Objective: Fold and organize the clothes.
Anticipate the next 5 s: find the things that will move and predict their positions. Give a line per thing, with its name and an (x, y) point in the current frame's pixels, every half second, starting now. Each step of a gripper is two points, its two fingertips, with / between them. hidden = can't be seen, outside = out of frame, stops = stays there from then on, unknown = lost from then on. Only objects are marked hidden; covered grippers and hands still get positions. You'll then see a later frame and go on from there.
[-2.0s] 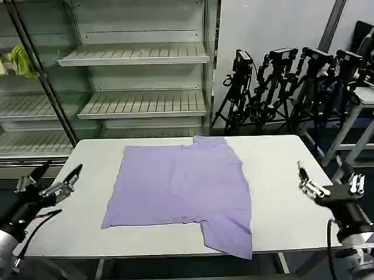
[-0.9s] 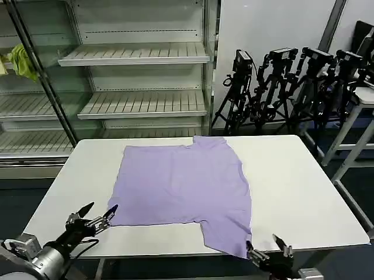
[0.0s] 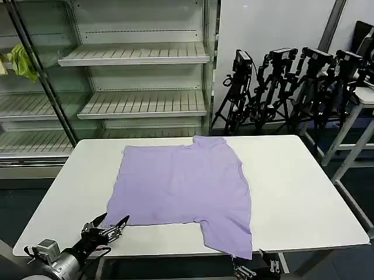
purple T-shirt: (183, 190) (183, 190) (183, 190) (183, 190) (183, 190) (183, 190) (184, 191) (184, 193) (184, 197) (184, 198) (183, 194)
robot's left gripper: (108, 212)/(127, 214) (103, 215)/(122, 216) (102, 218)/(120, 220) (105, 219)/(119, 220) (109, 220)/(116, 221) (110, 222)/(112, 222) (111, 222)/(112, 222) (107, 224)/(109, 224) (103, 230)/(105, 230) (103, 231)/(104, 231) (104, 217)/(106, 218)
robot's right gripper: (235, 252)/(258, 248) (234, 251)/(258, 247) (234, 252)/(257, 248) (234, 252)/(257, 248) (237, 249)/(252, 246) (240, 250)/(245, 249) (244, 252)/(244, 252) (247, 256)/(247, 256) (253, 255)/(253, 255) (256, 247)/(256, 247) (251, 222)/(251, 222)

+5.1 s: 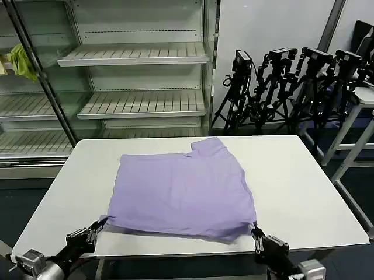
purple T-shirt: (183, 193) (182, 187) (180, 181) stops
robot's left gripper: (104, 214)/(106, 214) (105, 200)/(106, 200) (105, 190)/(106, 190) (107, 185)/(108, 185) (109, 186)/(110, 187) (110, 186)/(112, 186) (112, 184)/(113, 185) (103, 185)/(120, 188) (87, 184)/(106, 187) (87, 189)/(105, 191) (97, 198)/(115, 200)
robot's right gripper: (251, 218)/(251, 218) (250, 202)/(250, 202) (245, 185)/(245, 185) (243, 170)/(243, 170) (233, 168)/(233, 168) (231, 173)/(231, 173) (237, 173)/(237, 173) (232, 178)/(251, 170) (240, 174)/(260, 167) (244, 187)/(265, 180) (243, 200)/(263, 193)

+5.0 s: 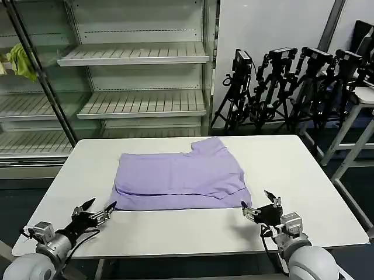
purple T-shirt: (179, 179) (179, 179) (180, 179) (180, 179) (180, 180) (181, 182) (183, 191) (186, 203) (187, 209) stops
robot's left gripper: (97, 198)/(115, 200) (104, 201)/(122, 203) (107, 202)/(124, 204) (114, 204)/(117, 204) (112, 205)/(115, 205) (110, 207)/(112, 208) (110, 221)/(111, 221) (110, 241)/(112, 241) (109, 245)/(110, 245) (99, 240)/(119, 247) (95, 236)/(116, 244)
robot's right gripper: (243, 200)/(263, 193) (241, 202)/(261, 197) (241, 203)/(252, 200) (246, 203)/(246, 203) (247, 203)/(247, 203) (251, 205)/(251, 205) (258, 215)/(258, 215) (268, 222)/(268, 222) (269, 231)/(269, 231) (259, 238)/(281, 227) (260, 235)/(282, 224)

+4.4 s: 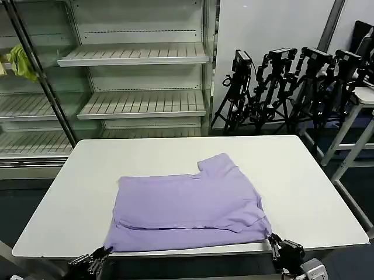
robot's left gripper: (99, 241)/(119, 248) (96, 237)/(117, 245) (92, 226)/(114, 235) (89, 191)/(109, 196) (93, 174)/(111, 177) (109, 172)/(126, 176) (122, 170)/(137, 175) (128, 171)/(143, 176) (133, 173)/(143, 177) (134, 176)/(137, 177) (135, 175)/(136, 175)
robot's right gripper: (259, 238)/(281, 228) (260, 236)/(282, 226) (263, 218)/(285, 208) (258, 177)/(280, 171) (235, 159)/(253, 155) (221, 150)/(238, 147) (214, 154)/(230, 151) (217, 155)/(233, 152) (218, 158)/(227, 157) (222, 158)/(222, 158) (223, 159)/(223, 159)

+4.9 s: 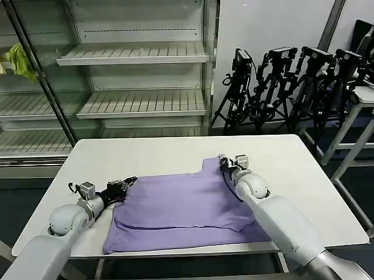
purple T-shirt: (188, 209) (188, 208) (189, 207) (189, 209) (189, 215) (190, 220) (191, 222) stops
robot's left gripper: (135, 176)/(136, 176) (133, 171)/(134, 172) (129, 170)/(130, 170) (129, 173)/(130, 173) (128, 182)/(129, 183) (129, 193)/(130, 194) (129, 201)/(131, 202) (120, 200)/(137, 210) (111, 196)/(129, 205) (101, 190)/(120, 198) (100, 204)/(120, 208)
robot's right gripper: (223, 159)/(223, 159) (224, 158)/(224, 158) (229, 154)/(229, 154) (242, 158)/(242, 158) (242, 180)/(242, 180) (246, 187)/(246, 187) (246, 192)/(246, 192) (239, 199)/(258, 191) (246, 196)/(266, 188) (259, 174)/(280, 167) (254, 167)/(277, 160)

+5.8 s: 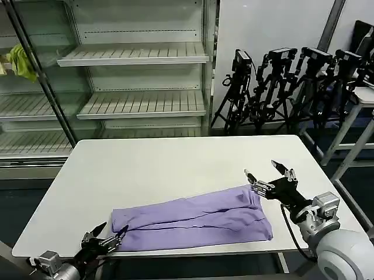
purple T-shirt: (191, 223) (190, 223) (189, 223) (183, 221) (152, 216) (136, 215) (155, 215) (164, 214) (168, 215) (171, 216) (173, 216)
robot's left gripper: (107, 222)/(126, 223) (118, 223)/(124, 224) (120, 224)/(123, 224) (110, 216)/(112, 216) (81, 206)/(83, 206) (68, 196)/(70, 196) (110, 193)/(112, 193) (149, 189)/(151, 190) (172, 189)/(174, 189) (186, 194)/(188, 195) (184, 192)/(200, 198)
robot's right gripper: (248, 169)/(270, 162) (245, 171)/(267, 163) (243, 172)/(266, 164) (242, 172)/(266, 164) (241, 173)/(264, 165) (245, 169)/(268, 162) (255, 166)/(278, 159) (268, 161)/(292, 154) (275, 162)/(300, 156) (276, 165)/(302, 160) (276, 168)/(301, 162)

